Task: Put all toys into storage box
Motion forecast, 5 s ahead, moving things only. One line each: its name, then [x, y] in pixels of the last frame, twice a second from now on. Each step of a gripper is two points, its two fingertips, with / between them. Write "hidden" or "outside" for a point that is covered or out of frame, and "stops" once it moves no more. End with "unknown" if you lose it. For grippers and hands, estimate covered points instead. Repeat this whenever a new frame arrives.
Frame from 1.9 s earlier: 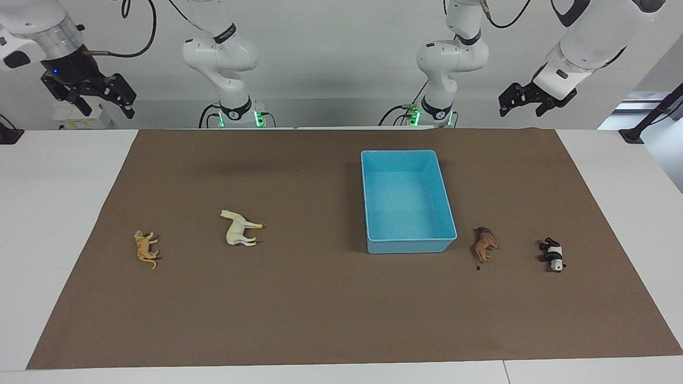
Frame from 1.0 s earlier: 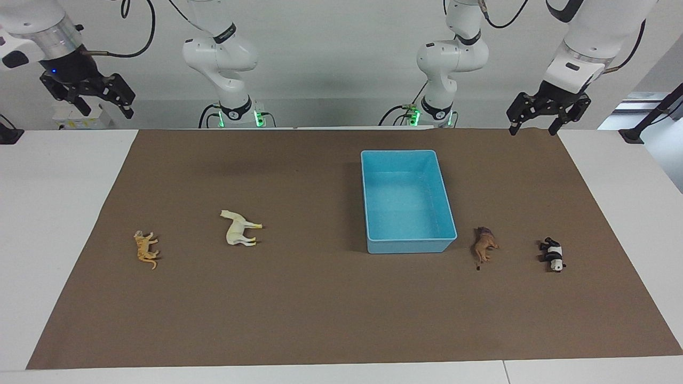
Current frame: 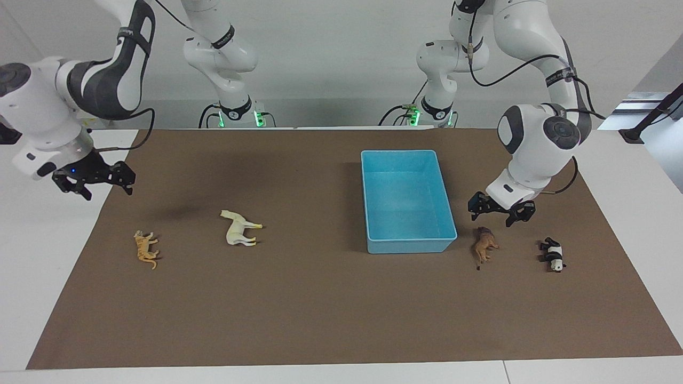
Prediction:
orange toy tiger: [146, 247] [146, 247] [146, 247] [146, 247] [146, 248] [145, 250] [140, 230] [256, 189] [358, 164] [398, 171] [387, 181]
brown toy lion: [485, 244] [485, 244] [485, 245] [490, 246] [497, 233] [469, 188] [408, 204] [402, 207] stops
robot's left gripper: [475, 219]/[507, 224] [475, 232]/[505, 240] [475, 242]/[506, 250] [481, 247]/[497, 251] [497, 237]/[508, 240] [458, 185]/[469, 185] [417, 185]/[439, 185] [469, 191]/[503, 194] [549, 210]/[585, 218] [540, 239]/[574, 246] [539, 244]/[571, 250]
robot's right gripper: [90, 201]/[128, 196] [110, 234]/[146, 225] [123, 249]/[157, 238] [126, 253]/[158, 240] [135, 255]/[158, 245] [139, 254]/[150, 249] [131, 233]/[143, 230] [235, 188]/[248, 188] [366, 153]/[378, 155] [391, 171]/[405, 175] [359, 158]/[389, 170]

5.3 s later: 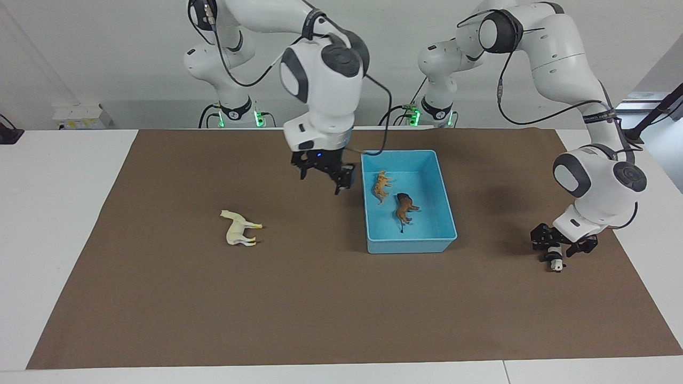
cream toy llama: [239, 228] [239, 228] [239, 228] [239, 230] [238, 222] [298, 199] [383, 172] [403, 198] [389, 221] stops
black and white toy panda: [553, 255] [553, 255] [550, 245] [466, 204] [403, 197] [390, 198] stops
robot's left gripper: [538, 247]/[569, 254] [542, 252]/[560, 256] [538, 243]/[557, 245] [444, 197]/[463, 196] [404, 187]/[434, 184] [466, 192]/[500, 189] [514, 153]/[548, 148] [532, 141]/[567, 136] [526, 143]/[562, 139] [519, 144]/[555, 142] [501, 140]/[537, 139]
robot's right gripper: [303, 180]/[334, 194] [218, 227]/[248, 238] [214, 227]/[242, 235] [224, 233]/[251, 238] [233, 232]/[245, 234] [282, 184]/[295, 187] [387, 168]/[401, 169] [393, 176]/[414, 178] [371, 169]/[401, 177] [230, 194]/[265, 204] [143, 201]/[182, 204]

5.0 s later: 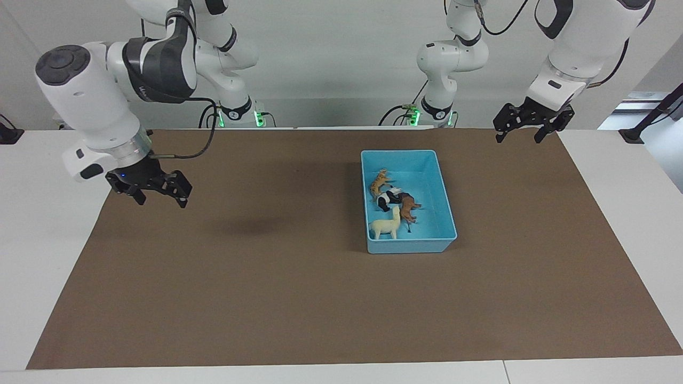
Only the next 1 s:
robot's right gripper: [144, 203]/[183, 206] [112, 154]/[151, 154] [110, 133]/[149, 132]

